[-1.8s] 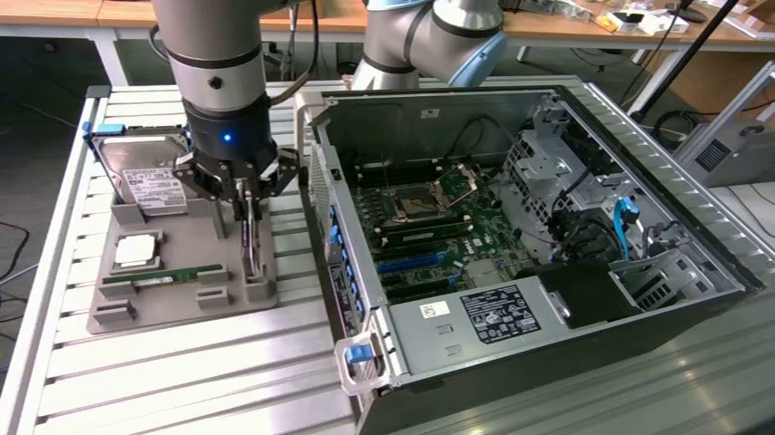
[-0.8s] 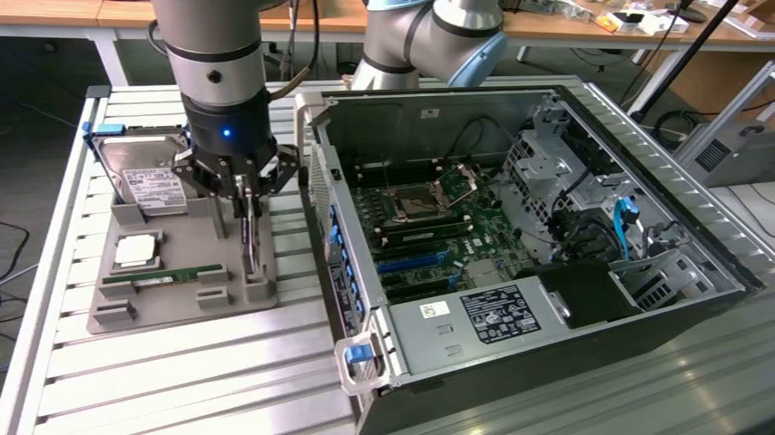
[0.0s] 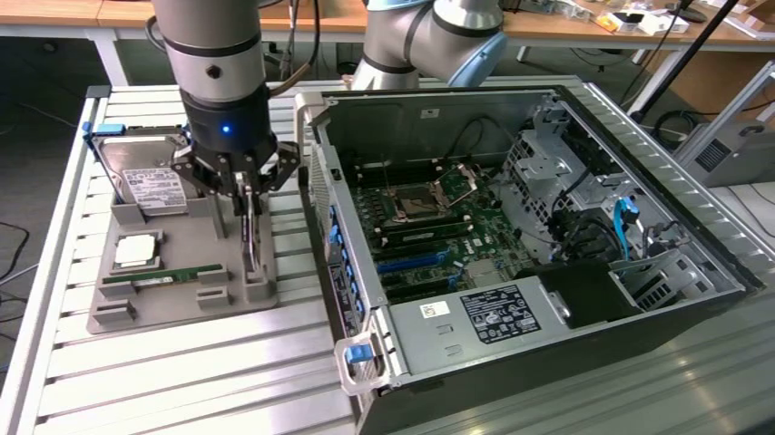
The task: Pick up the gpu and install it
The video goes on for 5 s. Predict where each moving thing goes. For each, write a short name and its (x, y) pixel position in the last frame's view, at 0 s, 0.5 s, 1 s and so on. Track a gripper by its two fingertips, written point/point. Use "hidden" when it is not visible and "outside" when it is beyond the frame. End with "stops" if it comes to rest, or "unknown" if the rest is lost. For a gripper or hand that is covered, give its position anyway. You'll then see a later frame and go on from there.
graphics card: (249, 227) (249, 226) (249, 225) (249, 221) (248, 216) (247, 213) (246, 212) stops
gripper: (256, 205)/(242, 206) (256, 204)/(242, 205) (256, 203)/(242, 204) (255, 198)/(241, 199) (255, 195)/(240, 196) (254, 191)/(239, 192) (254, 189)/(239, 190) (254, 187)/(239, 188) stops

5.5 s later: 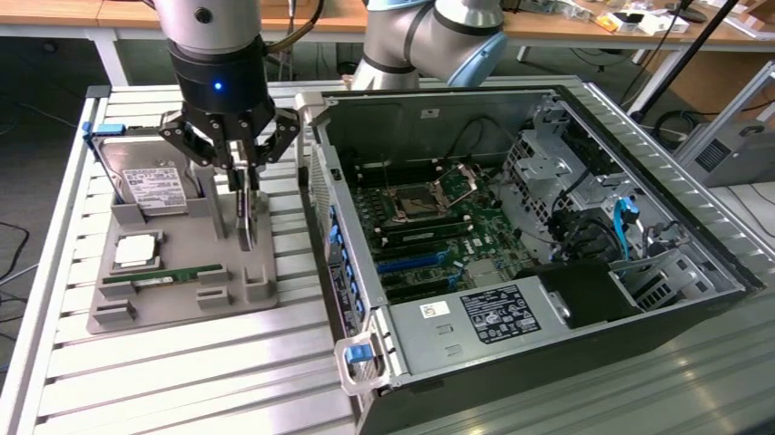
graphics card: (246, 204) (245, 202) (245, 200) (245, 197) (244, 195) (244, 192) (243, 190) (243, 189) (242, 187) stops
gripper: (252, 181)/(237, 182) (252, 179)/(237, 180) (252, 177)/(237, 178) (251, 174)/(236, 175) (251, 172)/(236, 173) (251, 169)/(235, 170) (250, 167)/(235, 168) (250, 164)/(234, 165) (250, 162)/(234, 163) stops

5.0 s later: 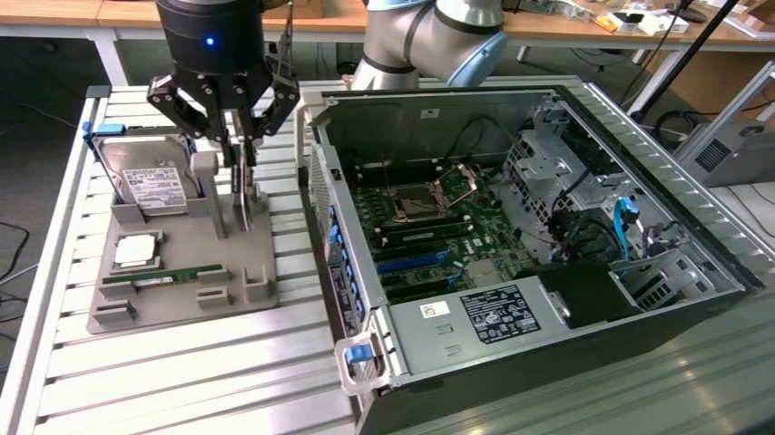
graphics card: (242, 181) (242, 179) (242, 177) (241, 175) (241, 172) (241, 170) (240, 167) (240, 164) (240, 161) stops
gripper: (249, 158)/(233, 159) (249, 155)/(232, 156) (248, 153)/(232, 154) (248, 151)/(231, 151) (248, 148)/(231, 149) (247, 146)/(231, 147) (247, 143)/(230, 144) (246, 141)/(229, 142) (246, 138)/(229, 139) stops

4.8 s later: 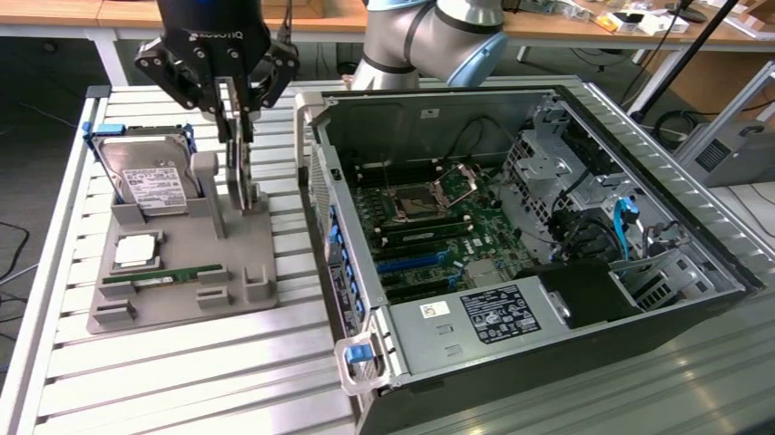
graphics card: (239, 157) (238, 155) (238, 152) (237, 150) (237, 148) (237, 146) (236, 144) (236, 142) stops
gripper: (245, 134)/(228, 135) (245, 131)/(228, 132) (245, 128)/(227, 129) (244, 125)/(226, 126) (244, 123)/(226, 124) (243, 121)/(226, 121) (243, 118)/(225, 119) (243, 116)/(225, 117) stops

